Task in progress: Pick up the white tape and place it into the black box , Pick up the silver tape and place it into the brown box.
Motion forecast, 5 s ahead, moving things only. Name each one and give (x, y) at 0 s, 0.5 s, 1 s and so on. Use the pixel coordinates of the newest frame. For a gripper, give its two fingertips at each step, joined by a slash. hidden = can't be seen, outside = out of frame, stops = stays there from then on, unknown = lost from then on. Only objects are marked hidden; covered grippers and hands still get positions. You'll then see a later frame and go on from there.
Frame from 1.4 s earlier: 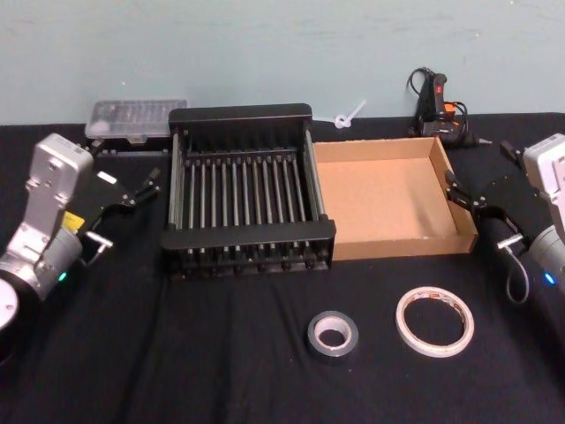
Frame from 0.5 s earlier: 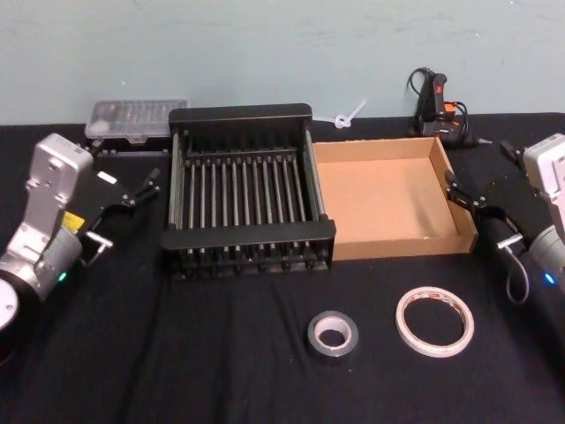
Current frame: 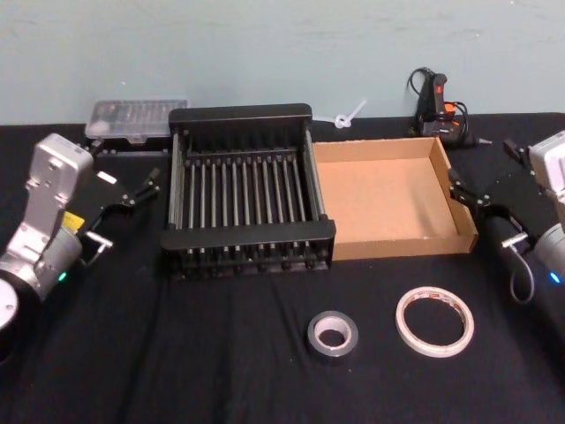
robot's right gripper: (452, 169)/(503, 144) (457, 192)/(508, 163) (450, 234)/(498, 204) (439, 271)/(484, 240) (432, 287)/(475, 259) (426, 297)/(468, 270) (425, 305)/(466, 279) (425, 307)/(465, 281) (425, 307)/(466, 281) (427, 305)/(463, 282) (436, 299)/(454, 287)

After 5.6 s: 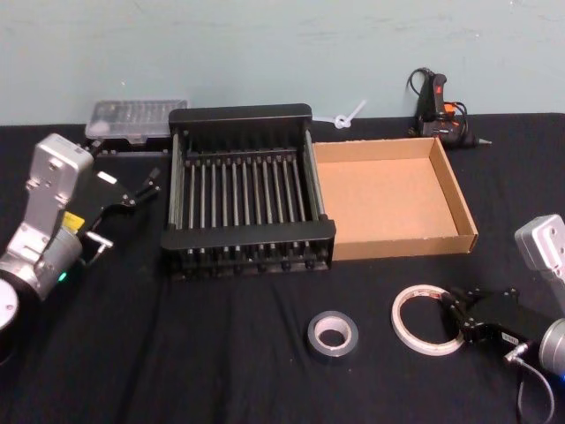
white tape roll: (430, 320) (429, 304) (416, 259) (384, 218) (350, 195) (310, 183) (288, 180) (285, 203) (280, 221) stops
robot's right gripper: (445, 296)/(450, 293) (445, 286)/(450, 283) (438, 232)/(443, 230) (401, 186)/(406, 183) (366, 164)/(371, 161) (322, 158)/(326, 154) (301, 155)/(306, 151) (299, 156)/(308, 149) (289, 163)/(316, 142) (284, 168)/(323, 138) (314, 169)/(355, 138)

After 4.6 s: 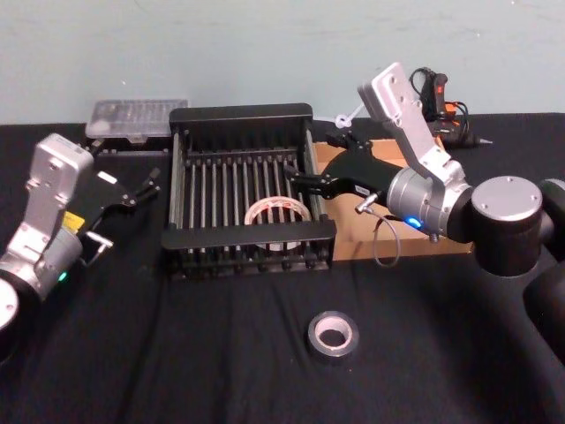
robot's right gripper: (286, 168)/(326, 138) (325, 174)/(365, 142) (344, 226)/(383, 189) (338, 291)/(372, 250) (336, 322)/(368, 281) (333, 324)/(365, 284) (329, 326)/(360, 286) (325, 329)/(356, 289) (324, 330)/(355, 290) (325, 328)/(354, 292) (333, 318)/(347, 301)

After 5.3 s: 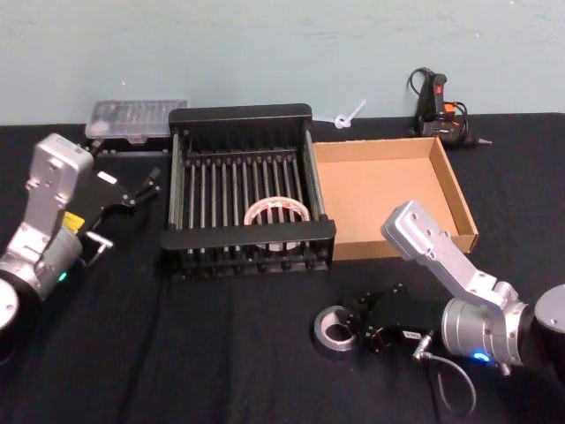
silver tape roll: (338, 332) (338, 332) (352, 297) (381, 234) (400, 201) (405, 195) (405, 207) (405, 216) stops
robot's right gripper: (339, 313)/(344, 306) (339, 313)/(344, 306) (357, 276)/(363, 271) (391, 206)/(398, 201) (411, 181)/(418, 178) (414, 179)/(421, 176) (407, 181)/(424, 173) (396, 186)/(434, 169) (405, 170)/(452, 151) (424, 152)/(478, 128) (430, 173)/(483, 148)

